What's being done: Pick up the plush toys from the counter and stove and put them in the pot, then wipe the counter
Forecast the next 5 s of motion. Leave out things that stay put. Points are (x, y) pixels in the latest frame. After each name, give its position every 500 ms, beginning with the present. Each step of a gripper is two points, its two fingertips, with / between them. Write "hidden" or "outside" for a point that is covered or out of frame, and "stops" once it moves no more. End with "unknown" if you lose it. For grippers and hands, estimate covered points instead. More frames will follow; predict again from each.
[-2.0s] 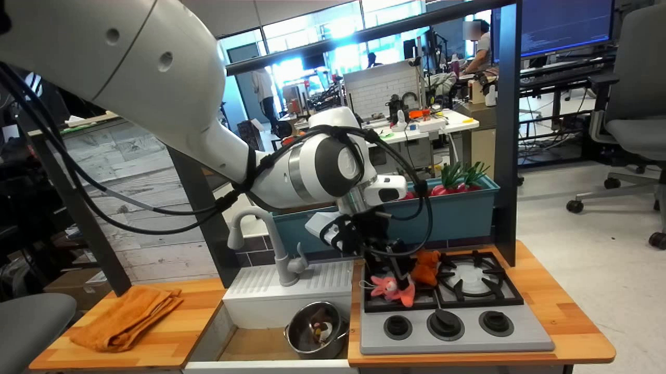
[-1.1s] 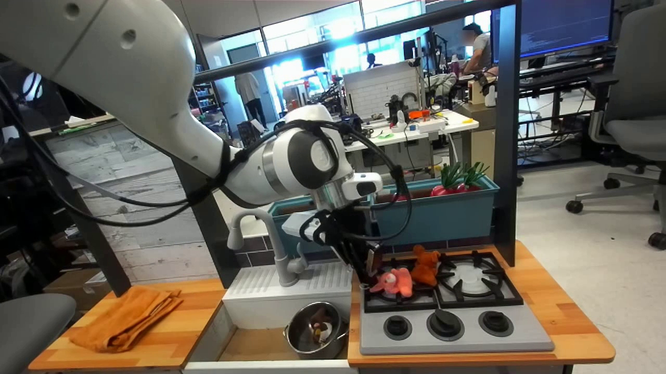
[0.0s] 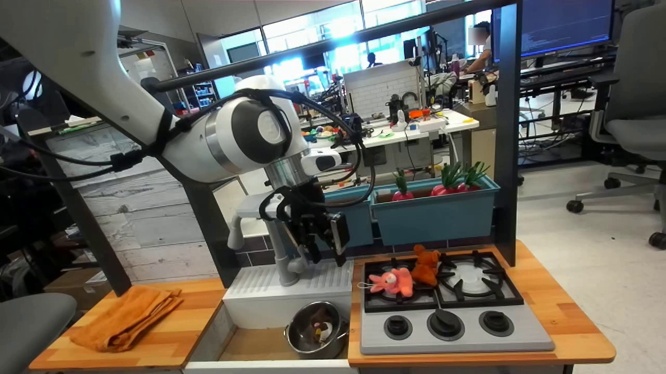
pink plush toy: (392, 283) (392, 283) (392, 283) (392, 283) (390, 284) (377, 277) (331, 260) (297, 286) (303, 312) (318, 326) (317, 334)
gripper: (343, 264)/(321, 262) (389, 271)/(355, 262) (408, 292)/(377, 279) (405, 270)/(376, 258) (403, 287)/(379, 275) (389, 278)/(381, 274) (338, 259)/(335, 258) (303, 282)/(299, 282) (308, 311)/(303, 310) (331, 306)/(311, 306) (360, 279)/(323, 281)

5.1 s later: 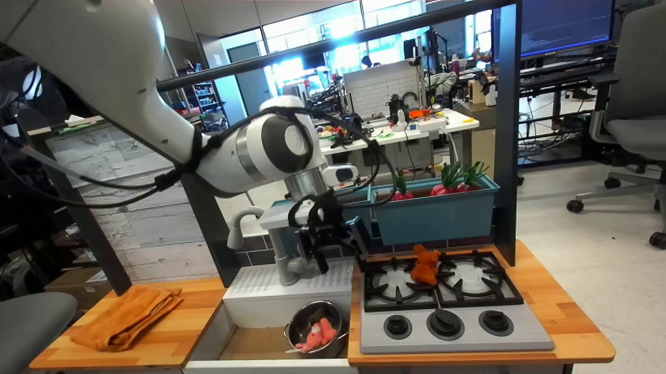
orange-brown plush bear: (425, 266) (425, 266) (425, 266) (425, 266) (419, 262) (404, 252) (389, 241) (352, 245) (306, 276) (290, 304) (295, 317)
gripper: (365, 270)/(329, 273) (405, 238)/(363, 240) (429, 239)/(388, 239) (448, 266)/(410, 262) (447, 265)/(416, 259) (435, 262)/(425, 259) (408, 243)/(403, 243) (361, 236)/(357, 236) (304, 285)/(299, 285) (297, 299)/(293, 300) (307, 301)/(287, 304)

